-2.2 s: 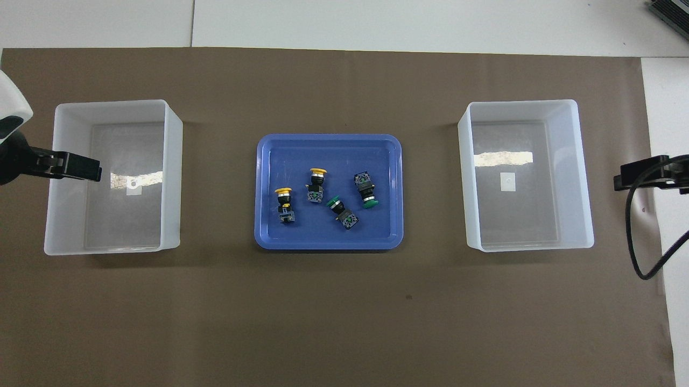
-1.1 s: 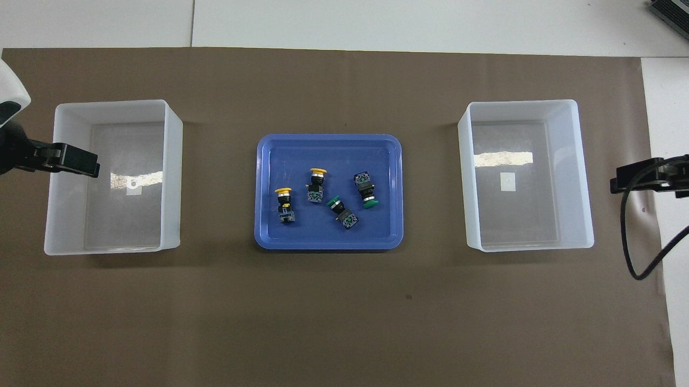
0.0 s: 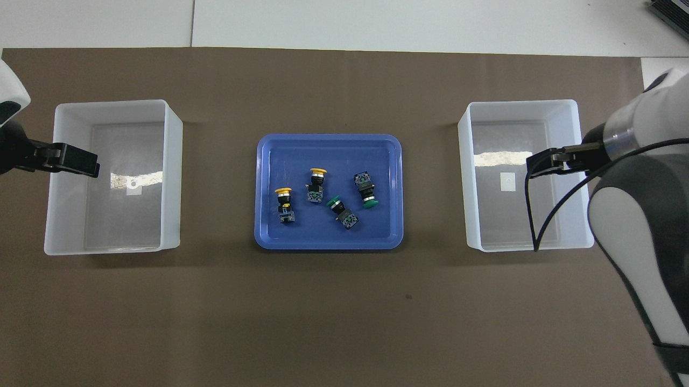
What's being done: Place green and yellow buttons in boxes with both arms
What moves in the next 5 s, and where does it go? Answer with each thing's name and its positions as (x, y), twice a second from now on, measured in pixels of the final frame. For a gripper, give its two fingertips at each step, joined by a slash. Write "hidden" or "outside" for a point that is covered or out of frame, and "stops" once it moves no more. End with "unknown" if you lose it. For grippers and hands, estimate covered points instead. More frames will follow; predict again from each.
yellow button: (284, 205) (284, 205) (284, 205) (284, 205) (284, 205) (284, 205) (284, 205) (284, 205) hidden (196, 139) (133, 117)
green button: (366, 189) (366, 189) (366, 189) (366, 189) (372, 185) (420, 164) (494, 146) (524, 148) (524, 156) stops
robot's left gripper: (92, 169)/(32, 164) (92, 170)/(32, 165) (96, 172)/(37, 167) (143, 167)/(88, 158) (220, 186)/(173, 178) (266, 191)/(224, 187) (291, 197)/(253, 195) (302, 207)/(275, 208) (289, 197)/(276, 199) (200, 136)/(186, 138) (128, 119)/(113, 119)
robot's right gripper: (583, 168)/(531, 171) (455, 152)/(412, 155) (389, 166)/(351, 172) (385, 177)/(353, 184) (376, 180)/(360, 183) (428, 157)/(409, 158) (513, 132)/(495, 134) (526, 137)/(510, 139) (535, 147)/(518, 150) (540, 137)/(503, 144) (506, 134)/(465, 143)

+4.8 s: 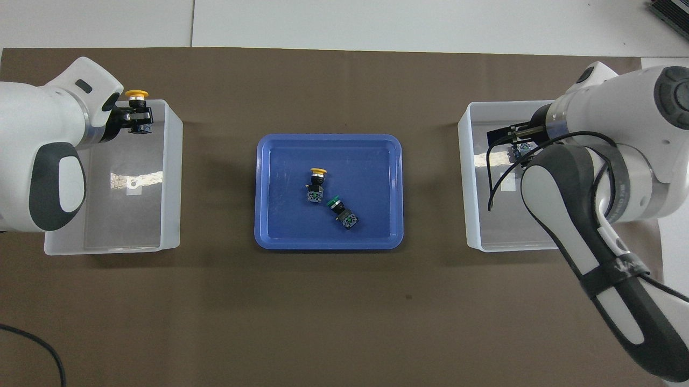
yellow button: (138, 112) (124, 128) (130, 134) (143, 132) stops
yellow button: (317, 185) (317, 185) (317, 185) (317, 185) (317, 185) (317, 185) (317, 185) (317, 185) (316, 185) (308, 181) (256, 161)
green button: (342, 213) (342, 213) (342, 213) (342, 213) (342, 213) (348, 210) (394, 174) (458, 147) (506, 152) (510, 178) (505, 182)
robot's left gripper: (144, 115)/(129, 117) (118, 131)/(103, 132) (138, 137)/(125, 139) (149, 135)/(136, 136) (148, 128)/(121, 131) (159, 121)/(116, 123) (259, 140)/(220, 137) (323, 171)/(286, 168) (320, 182)/(304, 181) (311, 176)/(297, 175) (255, 154)/(240, 156)
robot's right gripper: (534, 131)/(492, 138) (442, 149)/(403, 163) (375, 185)/(338, 200) (363, 202)/(329, 218) (363, 205)/(330, 220) (357, 208)/(341, 215) (382, 184)/(364, 189) (473, 142)/(454, 145) (515, 155)/(497, 158) (518, 179)/(501, 182) (527, 177)/(495, 182)

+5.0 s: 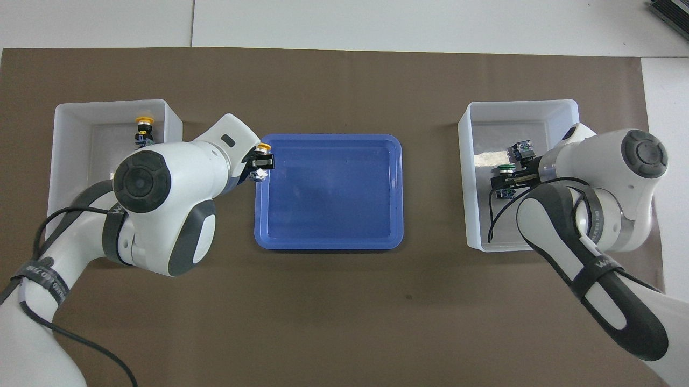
yellow button: (261, 162) (165, 132) (101, 137) (90, 146) (116, 138) (128, 134) stops
robot's left gripper: (259, 156)/(244, 157) (165, 123)/(149, 127) (94, 132)/(78, 133) (89, 143)/(73, 144) (110, 132)/(95, 134) (113, 125)/(109, 126) (121, 120)/(84, 127) (138, 145)/(92, 147) (127, 174)/(74, 172) (104, 160)/(46, 157) (110, 176)/(53, 172)
robot's right gripper: (526, 178)/(495, 183) (550, 147)/(510, 151) (603, 141)/(553, 141) (670, 152)/(612, 148) outside/(629, 162) outside/(633, 164) outside/(632, 169) (688, 174)/(628, 170) (677, 177)/(618, 174) stops

